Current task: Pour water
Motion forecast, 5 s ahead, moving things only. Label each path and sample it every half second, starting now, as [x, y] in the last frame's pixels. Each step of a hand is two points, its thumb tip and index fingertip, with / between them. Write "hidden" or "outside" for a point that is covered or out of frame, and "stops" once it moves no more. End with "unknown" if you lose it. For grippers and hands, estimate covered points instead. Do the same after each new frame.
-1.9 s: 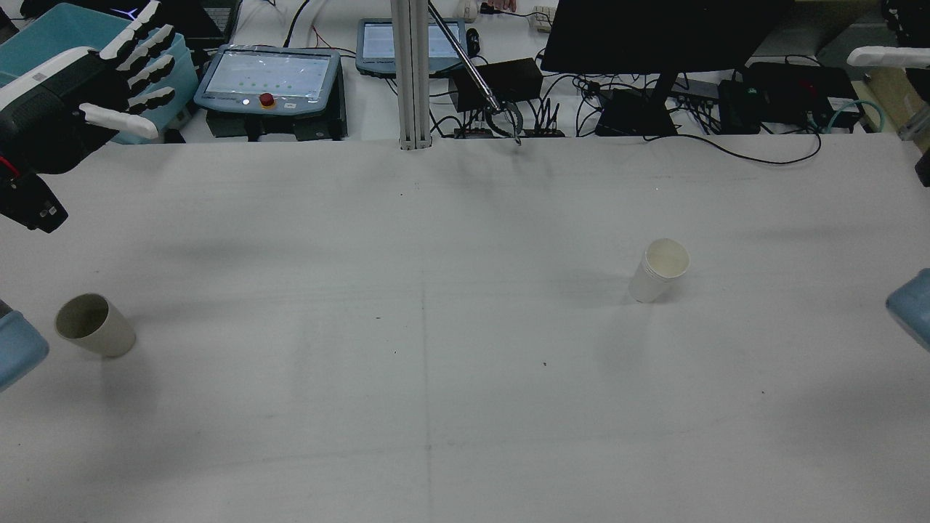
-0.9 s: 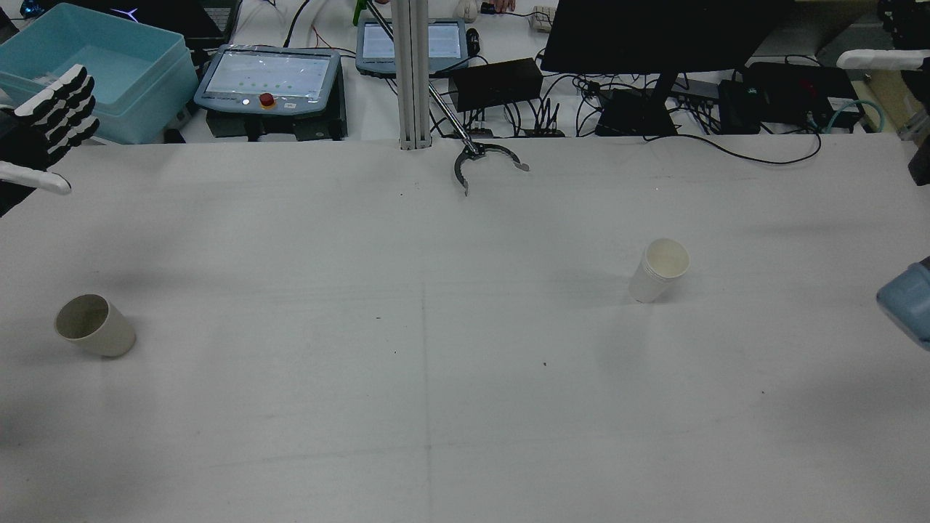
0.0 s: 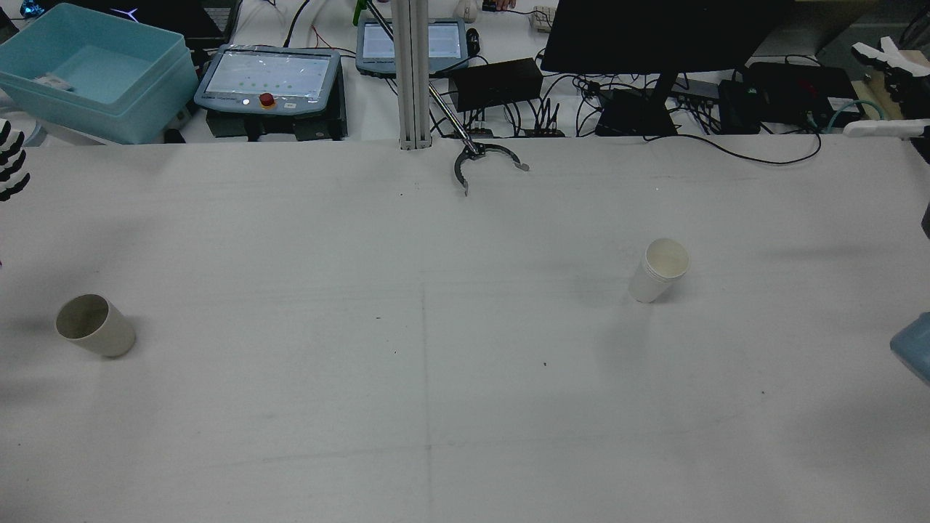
left robot hand: [0, 263]/[6, 121] outside outside outside [52, 386]/[79, 252] [74, 372]/[83, 240] [78, 373]/[97, 241] [80, 377]/[103, 244] [83, 378]/[108, 247] [91, 375]/[109, 265] [98, 366]/[108, 301]
right robot hand: [844, 129]/[853, 45] [836, 137]/[842, 55] [830, 138]/[832, 57] [829, 140]/[832, 59] [824, 142]/[828, 61] [817, 144]/[818, 65] [813, 148]/[816, 68] [811, 150]/[812, 71] stops

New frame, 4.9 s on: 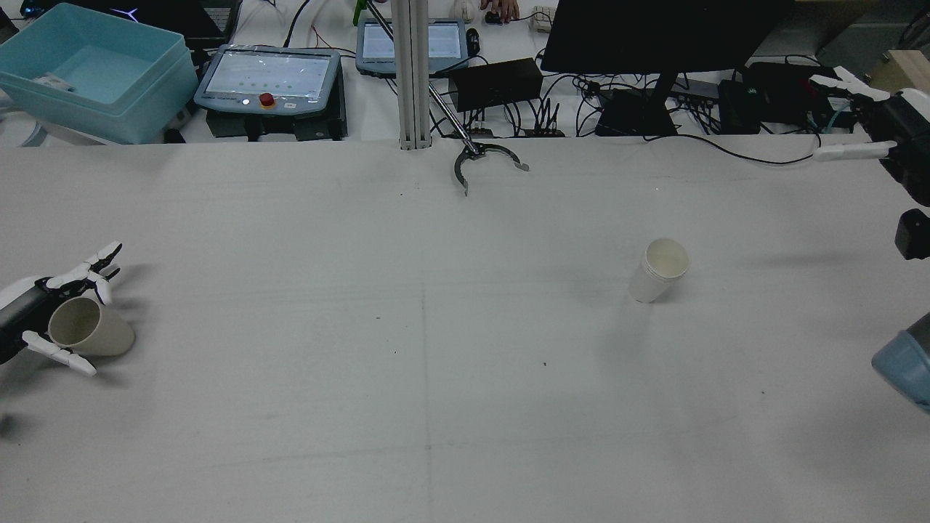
beige cup: [90, 327] [84, 322] [87, 315] [90, 308] [78, 300] [64, 292] [48, 288] [31, 285] [19, 283] [15, 286] [9, 293]
left robot hand: [94, 372]/[108, 302] [108, 346]/[108, 298] [110, 337]/[110, 290] [112, 327]/[113, 281] [101, 317]/[103, 273] [87, 307]/[90, 265] [67, 302]/[70, 259] [47, 298]/[50, 256] [33, 296]/[36, 254] [28, 299]/[31, 256] [13, 304]/[16, 261]
right robot hand: [812, 155]/[811, 77] [809, 155]/[808, 78] [779, 166]/[776, 91] [748, 177]/[744, 104] [732, 218]/[730, 143] [718, 265]/[720, 187] [685, 284]/[690, 208] [652, 295]/[660, 221] [649, 296]/[660, 225] [660, 286]/[669, 216] [655, 286]/[666, 215]

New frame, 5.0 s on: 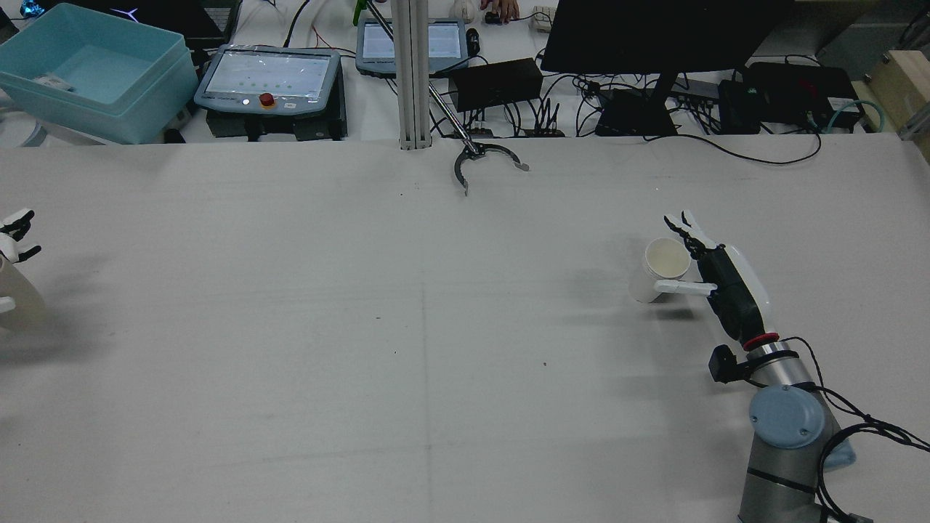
beige cup: [9, 293] [4, 299] [3, 299] [2, 300] [3, 298] [6, 295] [171, 244] [299, 257] [392, 294] [419, 312] [425, 314]
stacked white paper cups: [658, 270] [658, 270] [658, 270] [644, 268] [634, 260] [625, 251] [652, 193] [669, 154] [654, 129] [580, 151] [513, 218]
left robot hand: [13, 304]/[16, 261] [2, 309]/[3, 265] [0, 309]/[1, 266] [0, 311]/[0, 267] [3, 309]/[5, 265] [7, 307]/[10, 263] [188, 259]/[193, 216] [319, 279]/[327, 235] [412, 324]/[421, 276] [439, 342]/[449, 293] [445, 345]/[454, 295]
right robot hand: [655, 286]/[666, 215] [650, 285]/[659, 215] [642, 286]/[652, 218] [616, 287]/[624, 230] [605, 276]/[617, 227] [599, 261]/[616, 221] [622, 196]/[640, 159] [636, 157]/[655, 120] [613, 146]/[635, 94] [536, 192]/[556, 106] [475, 266]/[485, 173]

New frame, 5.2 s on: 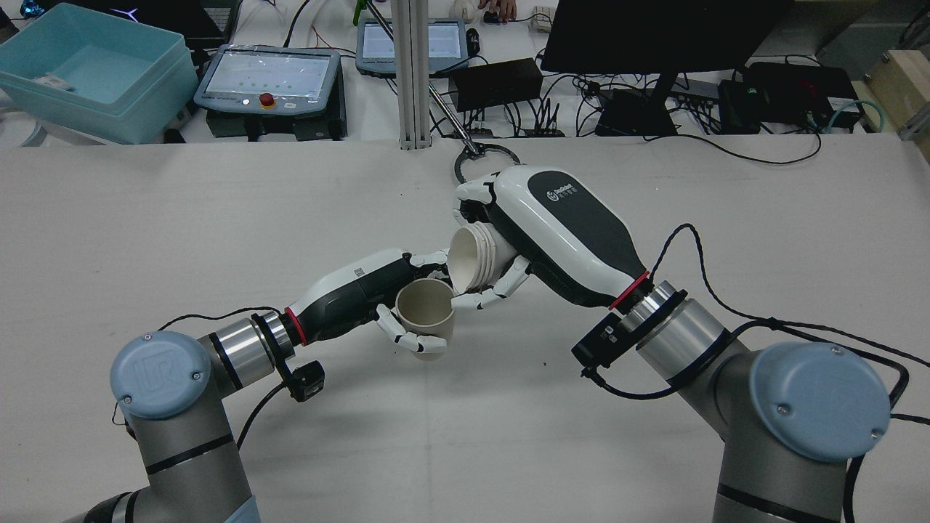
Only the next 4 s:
beige cup: [426, 314] [403, 279] [354, 232] [311, 223] [268, 216] [212, 225] [141, 253] [125, 268] [119, 280]
stacked white paper cups: [487, 256] [567, 152] [660, 94] [680, 131] [697, 173] [709, 198] stops
left robot hand: [446, 344]/[455, 293] [423, 309]/[433, 262] [376, 254]/[383, 208] [334, 242]/[339, 198] [292, 233]/[296, 191] [237, 241]/[238, 200] [167, 268]/[164, 227] [123, 278]/[133, 211] [83, 285]/[108, 187]
right robot hand: [452, 302]/[456, 214] [521, 192]/[539, 109] [609, 121]/[642, 64] [639, 145]/[664, 102] [667, 174]/[683, 143] [684, 193]/[695, 168] [689, 198]/[698, 174] [686, 198]/[697, 173] [681, 196]/[694, 172]

